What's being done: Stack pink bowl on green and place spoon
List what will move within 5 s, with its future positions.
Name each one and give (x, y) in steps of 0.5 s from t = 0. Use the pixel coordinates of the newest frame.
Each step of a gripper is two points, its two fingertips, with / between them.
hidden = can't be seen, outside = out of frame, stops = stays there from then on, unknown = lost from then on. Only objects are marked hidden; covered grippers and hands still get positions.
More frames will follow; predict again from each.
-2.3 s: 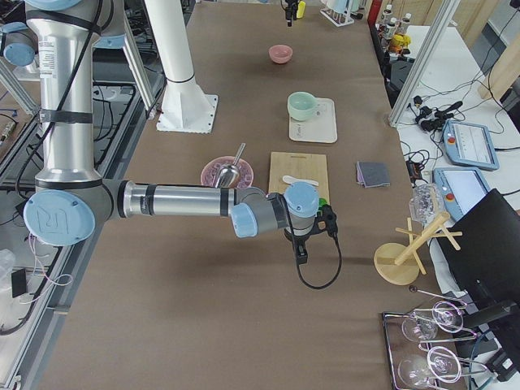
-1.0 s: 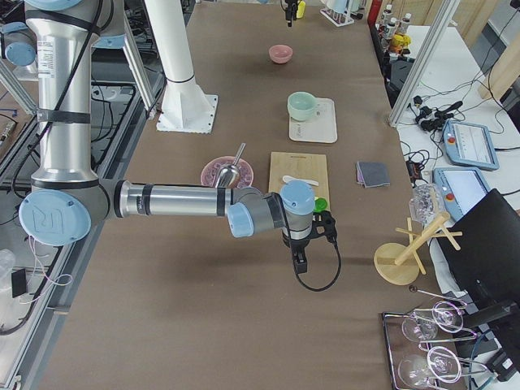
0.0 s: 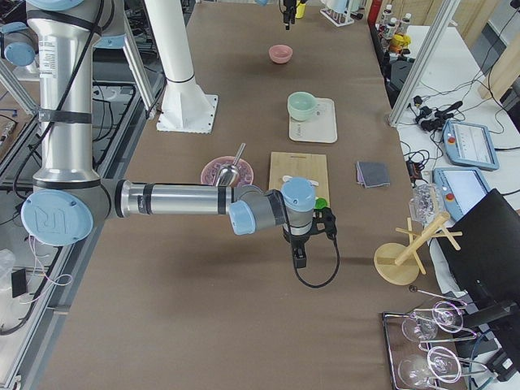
small pink bowl: (280, 54) (280, 54) (280, 55) (281, 56) (294, 61) (301, 74) (305, 90) (304, 95) (303, 98) stops
left gripper: (287, 30)/(288, 28) (285, 38)/(286, 36) (283, 46)/(284, 44) (282, 53)/(284, 51) (294, 58)/(296, 57) (300, 70)/(301, 68) (303, 86)/(303, 83) (303, 90)/(303, 88) (303, 93)/(303, 90) stops
right gripper: (301, 267)/(300, 263) (301, 264)/(300, 260) (301, 261)/(300, 257) (301, 254)/(300, 250) (299, 223)/(298, 219) (296, 199)/(295, 195) (292, 180)/(292, 176) (295, 180)/(295, 176) (299, 182)/(299, 178) (302, 183)/(302, 179) (305, 183)/(305, 180)

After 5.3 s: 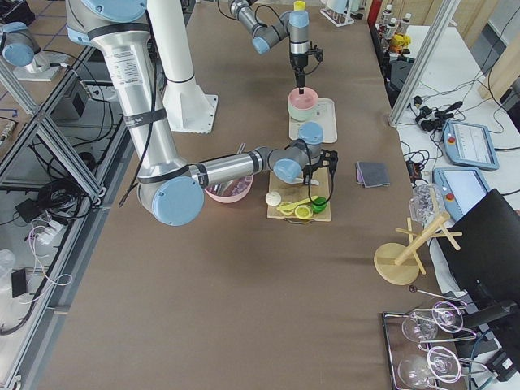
white spoon: (301, 180) (303, 175) (304, 153) (306, 129) (307, 105) stops
left gripper: (301, 94)/(301, 92) (301, 94)/(301, 91) (297, 85)/(297, 82) (292, 74)/(293, 71) (287, 62)/(288, 60) (287, 47)/(287, 45) (286, 32)/(287, 31) (286, 23)/(286, 21) stops
right gripper: (307, 184)/(307, 181) (309, 179)/(309, 176) (308, 156)/(308, 154) (307, 130)/(307, 128) (306, 104)/(306, 102) (317, 169)/(316, 166) (328, 237)/(327, 234) (331, 284)/(330, 280) (321, 290)/(320, 286) stops

